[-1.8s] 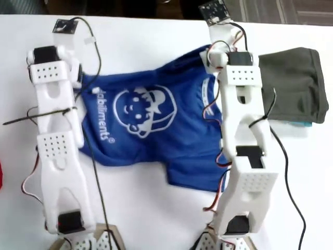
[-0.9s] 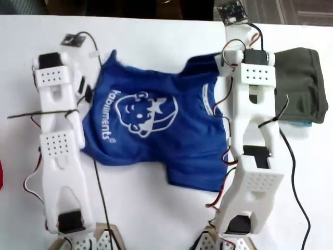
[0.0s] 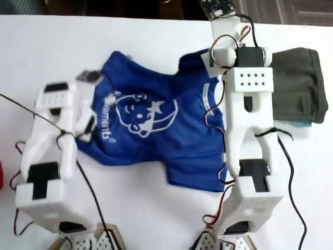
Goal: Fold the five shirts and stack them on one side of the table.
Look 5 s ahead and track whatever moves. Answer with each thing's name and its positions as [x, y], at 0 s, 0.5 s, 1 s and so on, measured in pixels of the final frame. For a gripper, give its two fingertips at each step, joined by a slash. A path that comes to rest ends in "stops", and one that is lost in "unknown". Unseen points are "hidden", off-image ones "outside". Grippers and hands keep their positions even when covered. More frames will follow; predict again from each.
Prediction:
blue printed T-shirt: [163, 120] [162, 121] [161, 122] [161, 122] [162, 122] [164, 122] [165, 121] [163, 119] [159, 118] [154, 120] [154, 120]
left gripper: [89, 136]/[75, 135] [90, 130]/[79, 131] [89, 126]/[82, 128] [86, 132]/[82, 133] [93, 144]/[82, 144] [99, 147]/[90, 146] [102, 143]/[98, 143] [92, 135]/[89, 135] [78, 134]/[73, 134] [72, 146]/[64, 146] [77, 152]/[64, 147]
right gripper: [216, 62]/[221, 61] [207, 68]/[215, 67] [205, 73]/[220, 69] [215, 76]/[232, 72] [212, 88]/[231, 81] [207, 99]/[227, 89] [205, 107]/[226, 95] [204, 113]/[225, 99] [199, 119]/[218, 105] [189, 130]/[207, 116] [188, 154]/[204, 141]

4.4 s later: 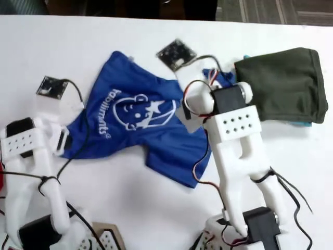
left gripper: [71, 145]/[63, 145] [76, 151]/[64, 147] [81, 156]/[65, 148] [77, 155]/[65, 148] [75, 156]/[66, 148] [77, 157]/[65, 149] [79, 159]/[63, 149] [79, 156]/[63, 147] [76, 156]/[63, 146] [74, 156]/[63, 148] [69, 156]/[65, 153]
right gripper: [189, 125]/[208, 111] [188, 149]/[204, 136] [187, 173]/[201, 160] [189, 167]/[198, 160] [198, 159]/[203, 155] [205, 157]/[209, 154] [209, 159]/[212, 156] [209, 159]/[212, 156] [209, 159]/[212, 156] [209, 157]/[213, 154] [211, 151]/[214, 148]

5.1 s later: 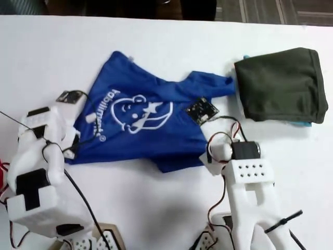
right gripper: [210, 153]/[214, 150] [198, 171]/[205, 165] [193, 176]/[204, 165] [189, 181]/[203, 167] [189, 182]/[202, 169] [192, 178]/[200, 169] [192, 173]/[196, 170] [189, 173]/[193, 170] [186, 173]/[190, 170] stops

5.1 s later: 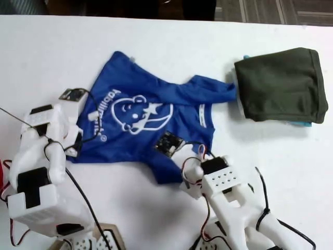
blue printed T-shirt: [150, 122] [148, 115] [140, 91] [141, 106] [142, 121] [135, 139] [113, 160] [97, 177] [101, 179] stops
left gripper: [70, 156]/[66, 154] [71, 148]/[67, 147] [57, 105]/[54, 103] [39, 103]/[34, 102] [20, 102]/[15, 102] [9, 106]/[4, 106] [10, 117]/[4, 117] [13, 124]/[8, 124] [27, 118]/[22, 117] stops
right gripper: [186, 175]/[190, 171] [195, 145]/[199, 141] [207, 104]/[211, 101] [231, 101]/[236, 98] [255, 97]/[262, 95] [276, 98]/[284, 96] [292, 103]/[301, 102] [282, 114]/[291, 111] [163, 146]/[177, 133] [145, 196]/[152, 180] [141, 193]/[146, 184]

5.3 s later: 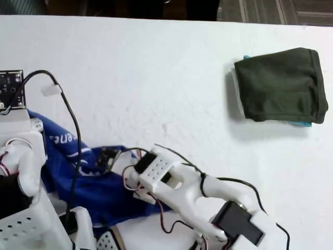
blue printed T-shirt: [100, 179] [132, 157] [153, 142] [156, 140] stops
left gripper: [28, 120]/[23, 119] [45, 132]/[41, 132] [58, 139]/[53, 139] [62, 138]/[57, 138] [62, 137]/[57, 136] stops
right gripper: [139, 191]/[142, 186] [183, 144]/[187, 141] [212, 112]/[220, 109] [198, 116]/[212, 109] [170, 137]/[183, 127] [169, 144]/[181, 134] [168, 141]/[176, 134] [176, 132]/[180, 130] [184, 131]/[188, 128] [185, 139]/[191, 134] [177, 156]/[190, 144]

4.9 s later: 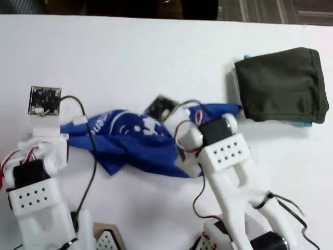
blue printed T-shirt: [155, 139] [155, 139] [155, 139] [155, 139] [155, 139] [155, 139] [155, 139] [157, 138] [160, 143] [165, 151] [170, 160]
left gripper: [61, 135]/[57, 135] [61, 135]/[57, 135] [61, 135]/[57, 135] [61, 135]/[57, 135] [61, 135]/[57, 135] [61, 135]/[57, 135] [63, 134]/[58, 133] [67, 130]/[63, 129] [58, 129]/[53, 128] [40, 129]/[33, 128] [21, 130]/[14, 129]
right gripper: [178, 152]/[191, 141] [173, 171]/[187, 157] [177, 163]/[191, 150] [181, 155]/[195, 142] [183, 149]/[198, 137] [175, 154]/[187, 142] [178, 150]/[187, 141] [189, 135]/[195, 130] [218, 131]/[224, 128] [260, 136]/[267, 133] [301, 141]/[311, 137]

